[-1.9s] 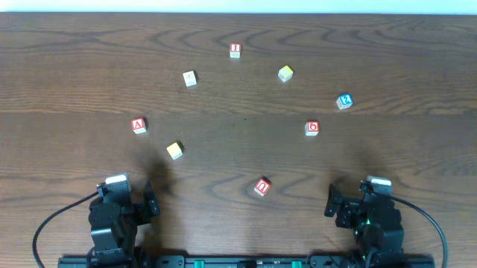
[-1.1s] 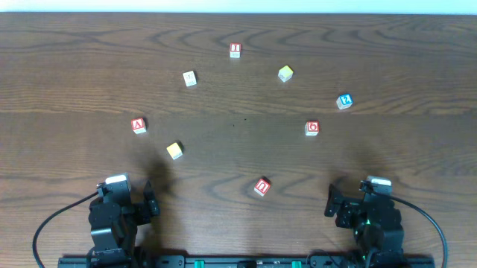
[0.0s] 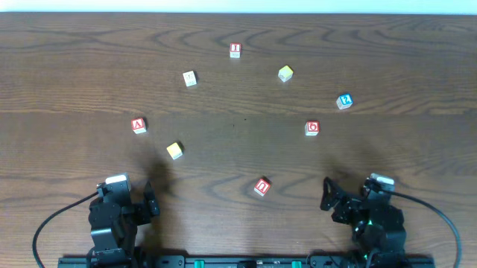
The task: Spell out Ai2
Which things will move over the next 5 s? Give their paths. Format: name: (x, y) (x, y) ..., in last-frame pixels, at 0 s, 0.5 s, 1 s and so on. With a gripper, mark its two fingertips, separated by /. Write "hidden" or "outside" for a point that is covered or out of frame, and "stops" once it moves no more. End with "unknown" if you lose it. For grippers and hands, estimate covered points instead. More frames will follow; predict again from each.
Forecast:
robot's left gripper: (111, 189)/(148, 184) (111, 189)/(148, 184) (111, 189)/(148, 184) (111, 189)/(147, 183) (117, 178)/(151, 170) (112, 165)/(145, 156) (109, 149)/(144, 138) (110, 133)/(145, 125) (111, 131)/(146, 124) stops
robot's right gripper: (326, 179)/(357, 187) (313, 165)/(332, 164) (291, 128)/(310, 124) (244, 65)/(267, 59) (229, 30)/(257, 23) (219, 36)/(247, 24) (217, 25)/(247, 17) (215, 26)/(244, 23) (221, 42)/(249, 40) (218, 49)/(242, 46) (222, 48)/(241, 47)

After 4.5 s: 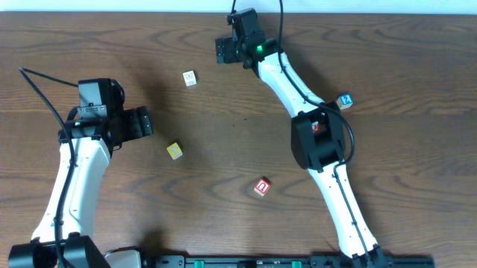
robot's left gripper: (111, 127)/(145, 120) (111, 127)/(145, 120) (115, 131)/(149, 124) (115, 126)/(148, 120) (119, 131)/(152, 124) (124, 134)/(150, 128) (130, 132)/(145, 129) (131, 132)/(143, 129) (126, 127)/(145, 124) (132, 125)/(148, 124) (138, 128)/(148, 127)
robot's right gripper: (218, 49)/(242, 46) (222, 48)/(241, 47) (226, 51)/(240, 49) (228, 50)/(239, 49) stops

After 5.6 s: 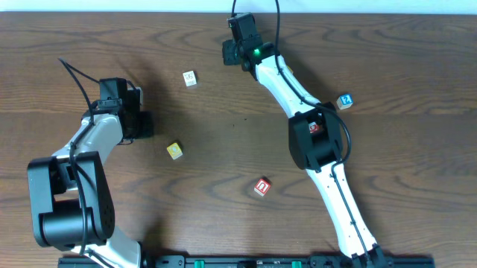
robot's left gripper: (139, 127)/(147, 127) (137, 123)/(145, 121) (162, 91)/(172, 91) (190, 96)/(199, 95) (189, 93)/(198, 92) (184, 94)/(193, 94) (179, 94)/(188, 93) stops
robot's right gripper: (229, 50)/(236, 50) (230, 56)/(238, 55) (247, 43)/(256, 42) (250, 94)/(258, 93) (255, 111)/(264, 111) (244, 121)/(252, 120) (240, 115)/(249, 116) (241, 119)/(250, 119) (242, 117)/(250, 117) (241, 116)/(251, 117) (237, 117)/(255, 118)

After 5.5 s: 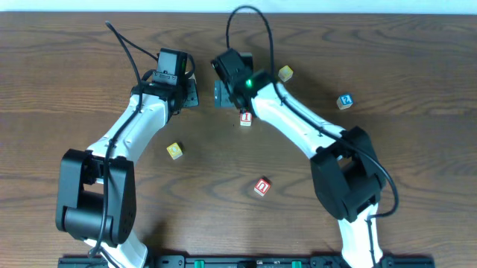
robot's left gripper: (179, 93)/(188, 92) (192, 97)/(201, 97) (219, 114)/(228, 116) (228, 117)/(236, 119) (231, 119)/(239, 120) (227, 119)/(242, 121) (224, 118)/(240, 120) (226, 111)/(242, 113) (217, 85)/(229, 87) (177, 83)/(195, 83) (176, 84)/(196, 83)
robot's right gripper: (223, 94)/(254, 93) (281, 28)/(319, 35) (304, 25)/(348, 31) (312, 31)/(356, 34) (314, 46)/(354, 48) (314, 46)/(354, 48) (314, 46)/(353, 48) (314, 46)/(353, 48) (332, 54)/(339, 54) (342, 89)/(366, 89) (334, 103)/(355, 102)

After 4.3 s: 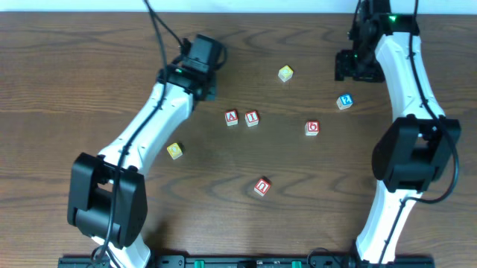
blue number 2 block: (344, 101) (344, 101) (341, 101) (338, 101) (323, 91) (290, 102) (264, 112) (262, 115) (260, 117) stops
robot's left gripper: (186, 83)/(201, 84) (176, 84)/(196, 83) (176, 83)/(196, 83) (176, 82)/(197, 81) (169, 83)/(189, 82) (168, 97)/(188, 96) (172, 112)/(189, 111) (173, 108)/(192, 108) (173, 108)/(193, 108) (177, 113)/(198, 114) (193, 113)/(194, 114)
robot's right gripper: (338, 78)/(363, 79) (336, 104)/(359, 103) (336, 102)/(353, 100) (340, 103)/(349, 101) (320, 90)/(328, 89) (274, 96)/(282, 94) (262, 114)/(270, 113) (257, 119)/(265, 118) (259, 119)/(267, 118) (255, 120)/(263, 119) (253, 119)/(262, 118)

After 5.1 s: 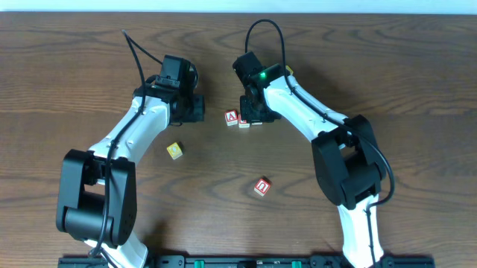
robot's left gripper: (196, 111)/(197, 111) (209, 113)/(210, 112) (219, 111)/(220, 111) (224, 112)/(224, 112) (227, 112)/(227, 112) (221, 110)/(222, 110) (220, 112)/(220, 112) (224, 114)/(224, 114) stops

